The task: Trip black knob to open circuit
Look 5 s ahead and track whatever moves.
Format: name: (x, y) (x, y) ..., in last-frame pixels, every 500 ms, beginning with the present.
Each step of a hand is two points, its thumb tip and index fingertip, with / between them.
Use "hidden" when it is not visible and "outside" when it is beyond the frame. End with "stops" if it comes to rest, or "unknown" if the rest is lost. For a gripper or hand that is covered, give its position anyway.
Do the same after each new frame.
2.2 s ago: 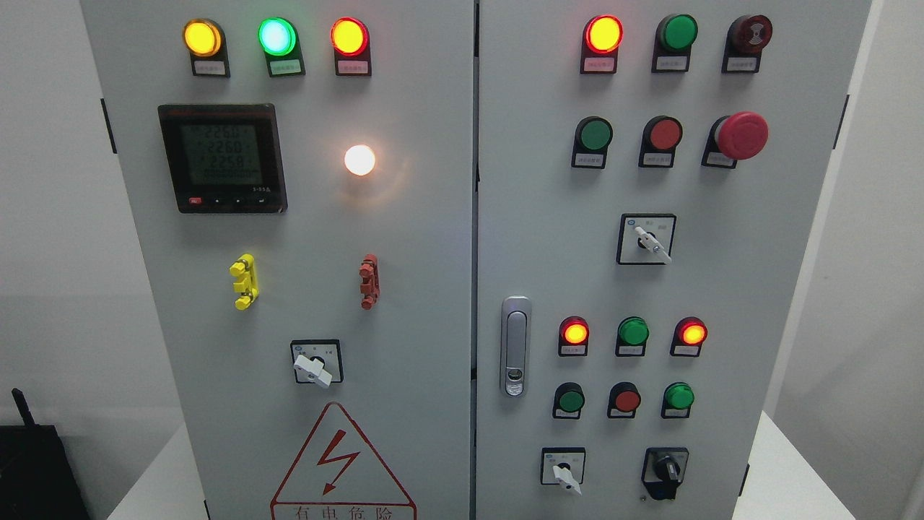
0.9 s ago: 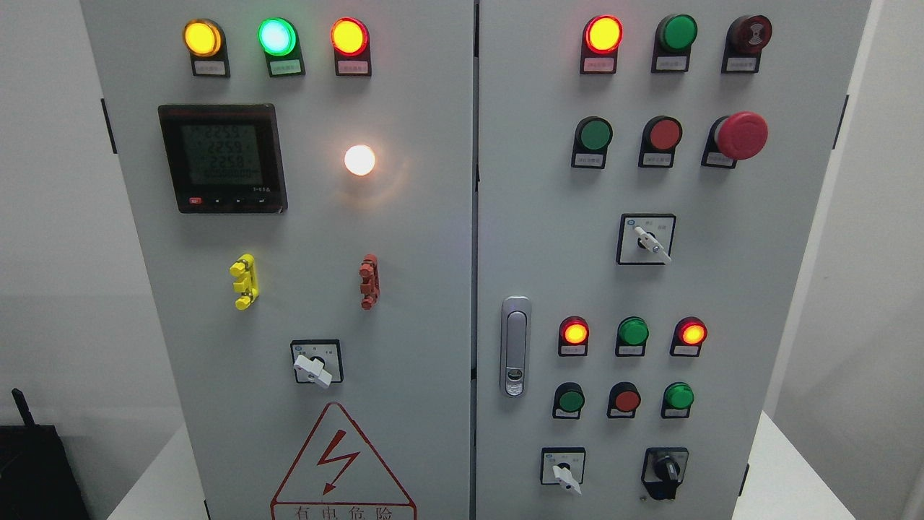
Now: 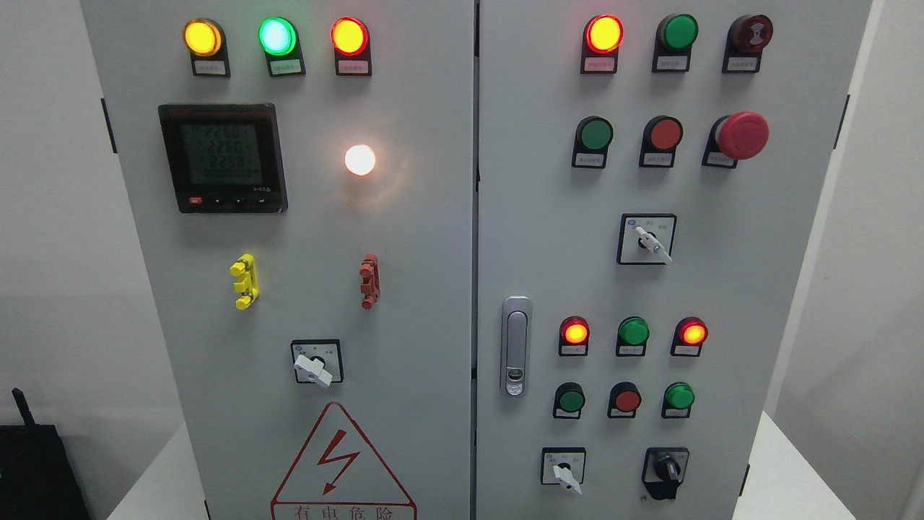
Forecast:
right robot hand: outside outside outside outside outside outside outside (696, 519)/(700, 513) (692, 519)/(695, 508) (684, 519)/(687, 499) (678, 519)/(681, 495)

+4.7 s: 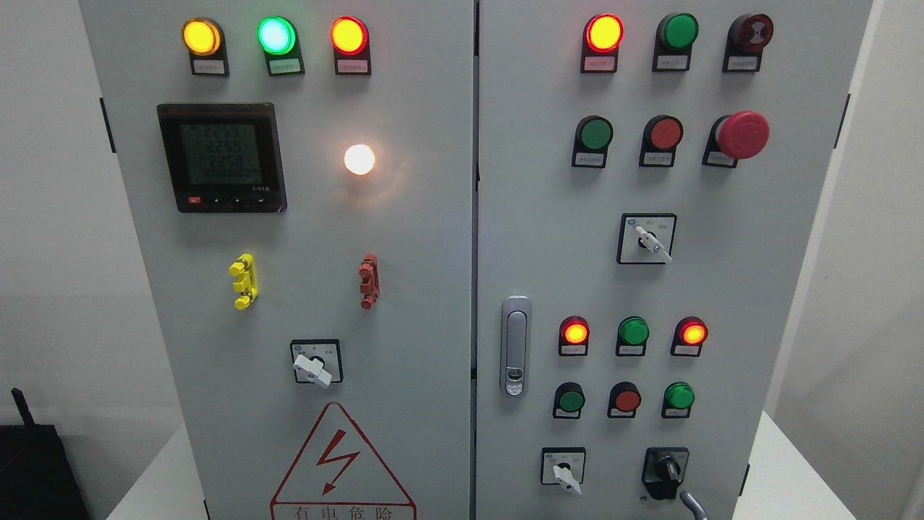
right robot hand: (681, 519)/(684, 495) (676, 519)/(679, 494) (671, 519)/(674, 493) (667, 519)/(670, 492) (664, 519)/(667, 491) stops

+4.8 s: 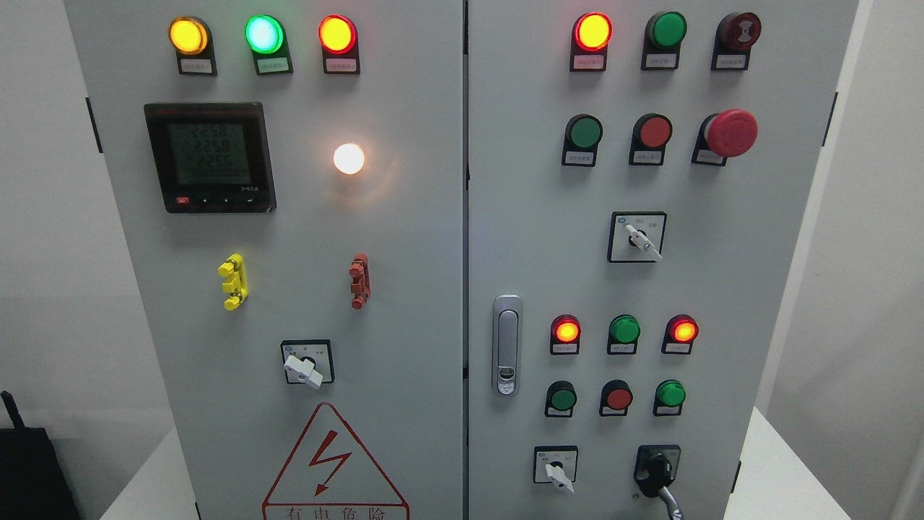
right robot hand: (660, 519)/(663, 491) (659, 519)/(662, 491) (659, 519)/(662, 491) (658, 519)/(661, 491) (661, 519)/(664, 491) (666, 519)/(669, 489) (676, 519)/(677, 484) (677, 519)/(679, 491) (690, 519)/(693, 511) outside outside

